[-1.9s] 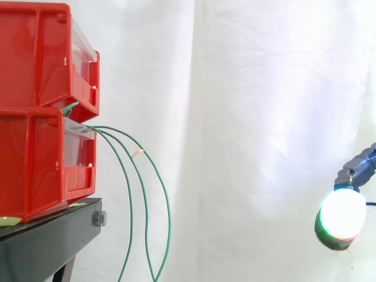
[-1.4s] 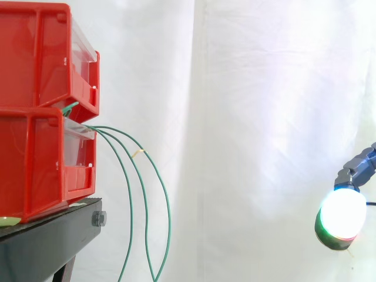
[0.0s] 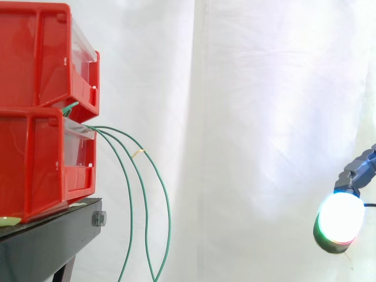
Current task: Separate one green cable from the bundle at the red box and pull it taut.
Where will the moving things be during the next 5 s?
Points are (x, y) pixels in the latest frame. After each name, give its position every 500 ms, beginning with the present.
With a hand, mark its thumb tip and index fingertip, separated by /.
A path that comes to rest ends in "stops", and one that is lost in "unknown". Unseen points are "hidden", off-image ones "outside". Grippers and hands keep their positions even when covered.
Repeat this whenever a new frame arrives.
robot hand with glowing fingertips: (341, 216)/(375, 112) (337, 213)/(375, 112) (336, 211)/(375, 112) (336, 210)/(375, 112) (336, 211)/(375, 112) (337, 211)/(375, 112) (338, 210)/(375, 112) (338, 210)/(375, 112) (339, 211)/(375, 118) stops

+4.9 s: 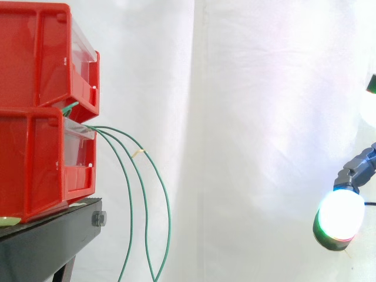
robot hand with glowing fingertips: (341, 213)/(372, 119) (342, 213)/(375, 119) (343, 212)/(375, 118) (345, 213)/(375, 118) (349, 216)/(375, 118) stops

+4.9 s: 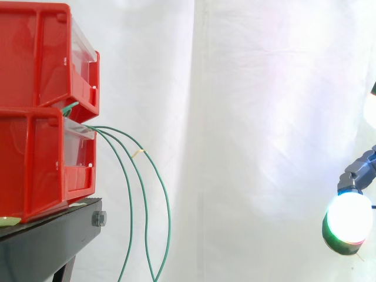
robot hand with glowing fingertips: (350, 216)/(374, 122) (347, 213)/(372, 113) (346, 212)/(372, 111) (346, 212)/(373, 113) (346, 213)/(375, 114) (346, 213)/(375, 115) (346, 213)/(375, 115) (347, 214)/(375, 115) (346, 211)/(375, 115) (342, 209)/(375, 115) (343, 214)/(375, 115)

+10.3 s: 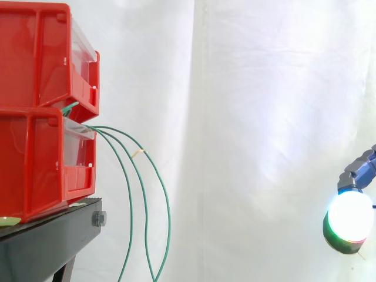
green cable bundle: (143, 187) (143, 187) (143, 187) (143, 187) (143, 187) (143, 187) (142, 187) (150, 185) (164, 181) (173, 174) (180, 168)
robot hand with glowing fingertips: (350, 214)/(375, 115) (350, 214)/(375, 115) (350, 214)/(375, 115) (350, 214)/(375, 115) (349, 214)/(375, 115) (350, 214)/(375, 115) (341, 215)/(375, 115) (331, 213)/(375, 115) (345, 212)/(375, 115) (355, 211)/(375, 115) (361, 209)/(375, 115)
human hand (gloved) on the left: outside outside outside outside outside (171, 31)/(133, 48) (140, 83)/(95, 136) (155, 92)/(99, 158) (141, 87)/(105, 139) (135, 87)/(124, 128) (133, 90)/(146, 120)
human hand (bare) on the right: outside outside outside outside outside (189, 149)/(180, 142) (185, 178)/(172, 166) (177, 182)/(168, 172) (179, 161)/(169, 149) (185, 150)/(179, 135) (193, 142)/(189, 126)

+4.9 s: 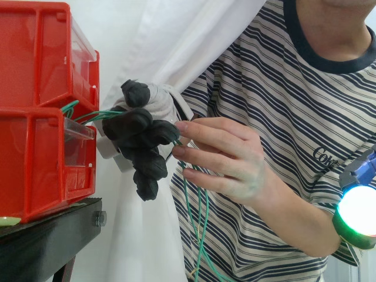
green cable bundle: (182, 169) (179, 167) (205, 173) (199, 168) (206, 171) (207, 174) (201, 176) (189, 177) (184, 176) (185, 173) (191, 173)
robot hand with glowing fingertips: (362, 209)/(375, 115) (356, 211)/(375, 115) (351, 214)/(375, 115) (352, 216)/(375, 115) (354, 216)/(375, 115) (357, 215)/(375, 115) (355, 215)/(375, 115) (348, 218)/(375, 115) (346, 218)/(375, 115) stops
human hand (gloved) on the left: (131, 88)/(144, 119) (140, 99)/(155, 129) (150, 107)/(156, 157) (143, 113)/(149, 145) (145, 118)/(152, 149) (147, 120)/(154, 156) (152, 123)/(159, 156) (154, 124)/(157, 155) (156, 122)/(157, 151) (155, 118)/(157, 147) (157, 116)/(159, 146)
human hand (bare) on the right: (191, 141)/(189, 124) (199, 148)/(190, 135) (199, 154)/(193, 142) (199, 150)/(190, 137) (201, 152)/(195, 140) (200, 157)/(192, 145) (202, 162)/(194, 147) (197, 162)/(188, 148) (189, 158)/(180, 149) (195, 157)/(193, 142) (189, 159)/(178, 146)

